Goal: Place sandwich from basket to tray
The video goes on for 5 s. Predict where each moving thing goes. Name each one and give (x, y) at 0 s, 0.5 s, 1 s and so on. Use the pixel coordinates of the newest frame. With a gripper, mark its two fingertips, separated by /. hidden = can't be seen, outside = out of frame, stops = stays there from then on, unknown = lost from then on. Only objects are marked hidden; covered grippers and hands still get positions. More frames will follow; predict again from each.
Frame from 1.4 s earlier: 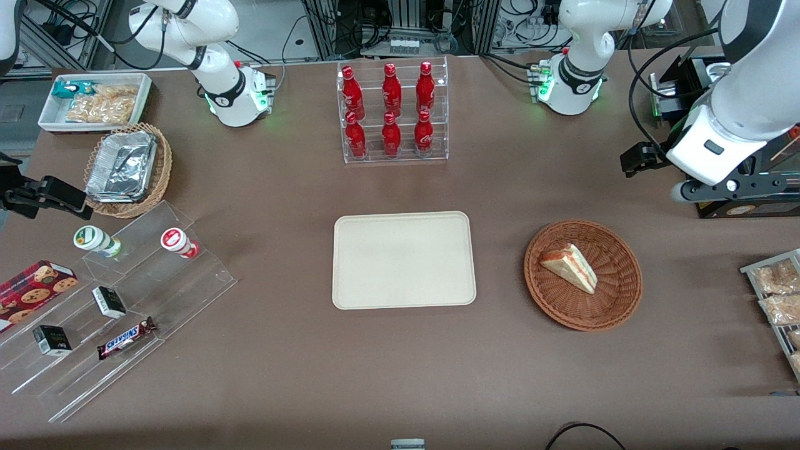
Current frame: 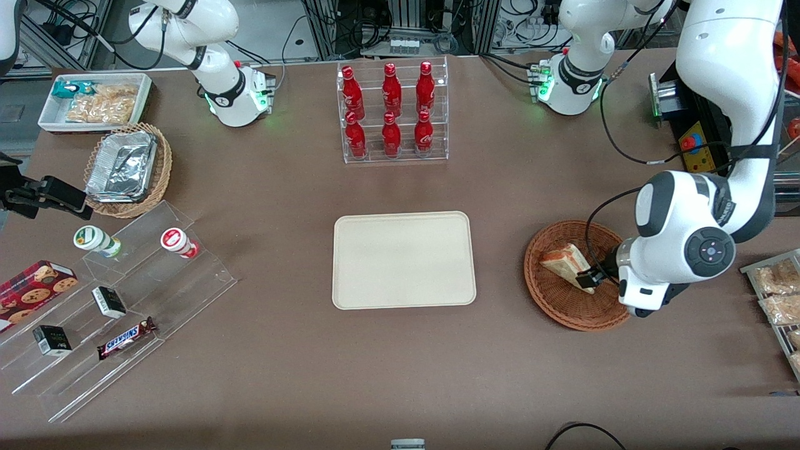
triangular sandwich: (570, 266) (570, 266) (570, 266) (570, 266) (570, 266) (570, 266) (560, 267) (539, 268) (508, 266) (439, 256) (406, 251)
gripper: (581, 276)/(611, 254) (563, 283)/(583, 255) (559, 278)/(578, 251) (564, 279)/(583, 251) (565, 277)/(585, 249) (561, 273)/(581, 246) (565, 270)/(574, 257) (565, 268)/(571, 263) (507, 257)/(512, 254) (428, 242)/(434, 241) (402, 240)/(414, 239)

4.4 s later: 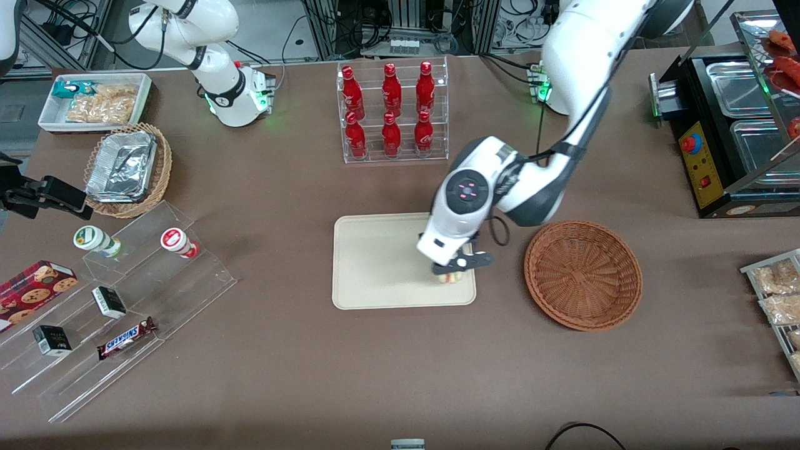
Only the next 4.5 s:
triangular sandwich: (448, 257) (406, 251) stops
gripper: (443, 245)/(448, 244) (404, 239)/(413, 238) (397, 243)/(423, 241) (399, 261)/(435, 258) (477, 271)/(518, 266) (582, 253)/(628, 249) (621, 209)/(672, 201) (628, 198)/(680, 192) (636, 184)/(688, 178) (631, 183)/(682, 178)

